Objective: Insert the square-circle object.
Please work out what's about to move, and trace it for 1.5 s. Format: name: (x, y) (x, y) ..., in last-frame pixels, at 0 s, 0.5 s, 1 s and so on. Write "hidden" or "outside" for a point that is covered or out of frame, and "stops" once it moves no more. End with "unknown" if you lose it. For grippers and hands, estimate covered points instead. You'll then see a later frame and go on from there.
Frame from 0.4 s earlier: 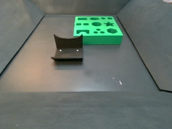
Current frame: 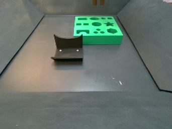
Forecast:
brown two-pronged square-circle peg: (98, 1) (105, 5) (106, 6) (107, 7)

